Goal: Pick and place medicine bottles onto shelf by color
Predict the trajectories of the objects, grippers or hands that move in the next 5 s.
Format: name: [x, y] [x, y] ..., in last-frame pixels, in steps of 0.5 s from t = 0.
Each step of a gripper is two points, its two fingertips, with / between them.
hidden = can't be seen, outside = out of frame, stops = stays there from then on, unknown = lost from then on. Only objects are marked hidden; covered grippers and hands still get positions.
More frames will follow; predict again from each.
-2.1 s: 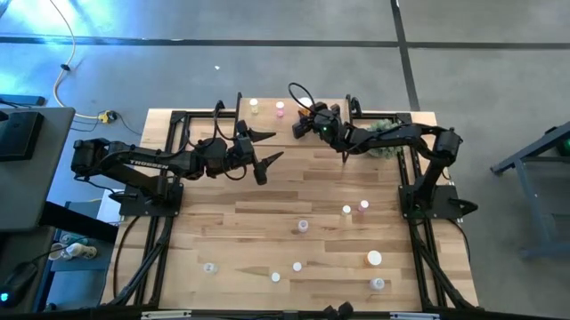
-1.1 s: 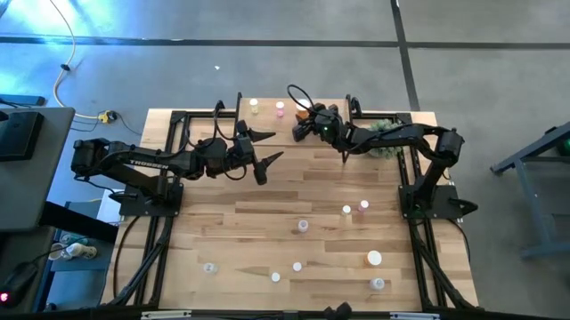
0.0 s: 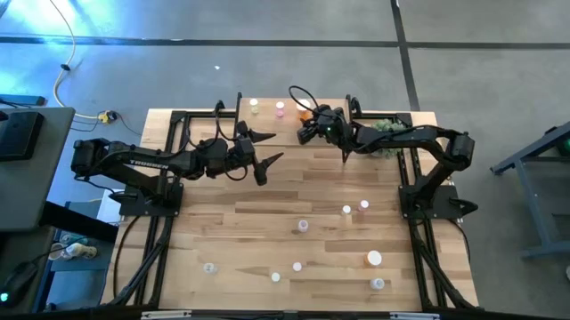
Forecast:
clear purple bottle: [303, 227] [303, 227] [303, 227] [303, 227] [303, 227] [303, 227] [303, 227] [306, 203] [315, 144] [338, 98] hidden
robot's left gripper: [276, 135]/[283, 152] [275, 145]/[281, 161] [274, 168]/[277, 185] [270, 186]/[272, 203] stops
robot's right gripper: [301, 121]/[311, 115] [304, 149]/[310, 140] [307, 187]/[310, 176] [306, 214]/[306, 201] [303, 231]/[300, 217] [302, 233]/[299, 220] [302, 231]/[300, 223] [301, 212]/[300, 205] [310, 148]/[313, 140] [334, 99]/[340, 93] [328, 106]/[333, 101]

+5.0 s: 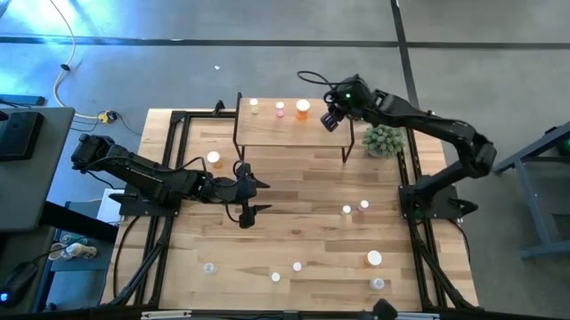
robot's left gripper: [270, 188]/[271, 205] [270, 188]/[271, 205] [270, 188]/[271, 205] [270, 188]/[271, 205] [270, 188]/[271, 205] [270, 187]/[271, 205] [270, 199]/[270, 217] [266, 222]/[262, 241] [269, 247]/[262, 266] [274, 260]/[268, 279] [280, 267]/[273, 285]
robot's right gripper: [328, 106]/[333, 101] [328, 112]/[333, 108] [328, 114]/[333, 110] [328, 114]/[334, 109] [325, 110]/[333, 104] [327, 104]/[334, 97] [330, 122]/[336, 114] [335, 151]/[341, 143] [332, 167]/[338, 158] stops

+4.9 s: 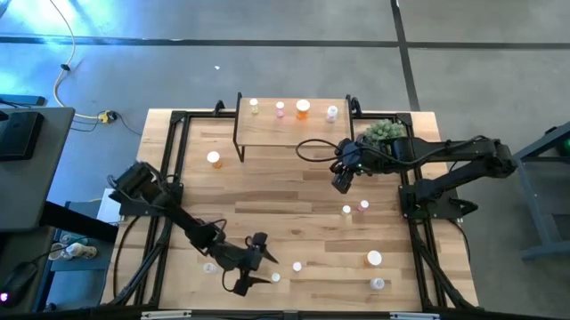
small pale green bottle: [275, 277] [275, 277] [275, 277] [275, 276] [276, 264] [271, 210] [261, 152] [253, 125] [252, 121] stops
robot's left gripper: [278, 265]/[272, 283] [282, 267]/[276, 286] [283, 269]/[278, 286] [282, 273]/[279, 281] [283, 261]/[281, 269] [279, 209]/[279, 217] [267, 144]/[269, 151] [255, 116]/[258, 122] stops

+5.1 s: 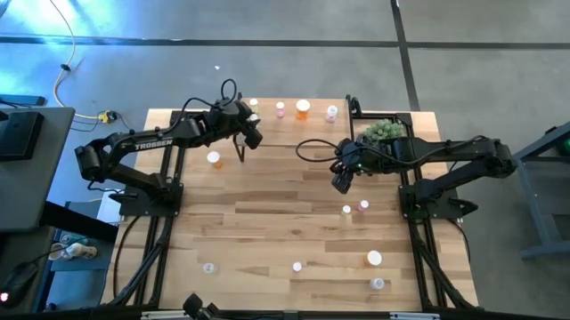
robot's left gripper: [254, 114]/[259, 120] [251, 110]/[258, 118] [250, 108]/[259, 117] [256, 117]/[263, 127] [264, 140]/[268, 152] [267, 156]/[270, 169] [268, 165]/[270, 178] stops
robot's right gripper: [331, 168]/[336, 159] [331, 168]/[336, 159] [331, 168]/[336, 159] [336, 170]/[341, 160] [352, 182]/[356, 172] [363, 190]/[370, 182] [366, 197]/[374, 191] [362, 201]/[370, 194] [360, 206]/[369, 198] [358, 207]/[368, 200] [360, 207]/[365, 203]

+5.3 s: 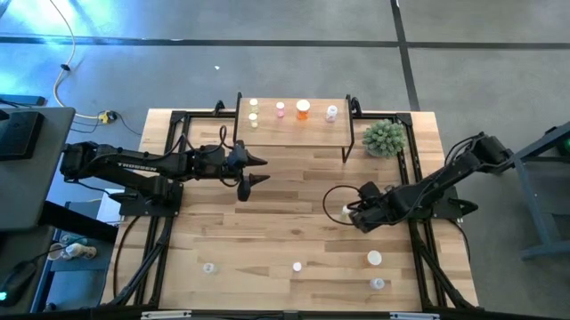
small pink bottle: hidden [343, 155] [335, 129] hidden hidden hidden hidden hidden hidden hidden hidden
robot's right gripper: [360, 206]/[364, 203] [349, 181]/[353, 177] [333, 129]/[338, 126] [324, 94]/[329, 91] [309, 104]/[314, 100] [292, 123]/[296, 118] [280, 123]/[283, 119] [280, 127]/[283, 123] stops

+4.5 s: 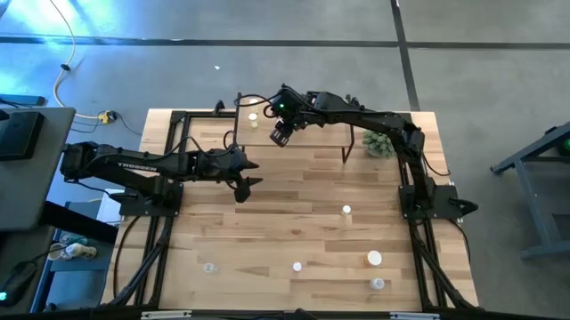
robot's right gripper: [278, 128]/[283, 121] [278, 127]/[283, 121] [278, 127]/[283, 120] [277, 120]/[282, 113] [285, 143]/[287, 135] [284, 149]/[285, 141] [281, 142]/[282, 134] [280, 137]/[281, 129] [283, 139]/[284, 131] [287, 143]/[288, 135] [305, 147]/[306, 138]

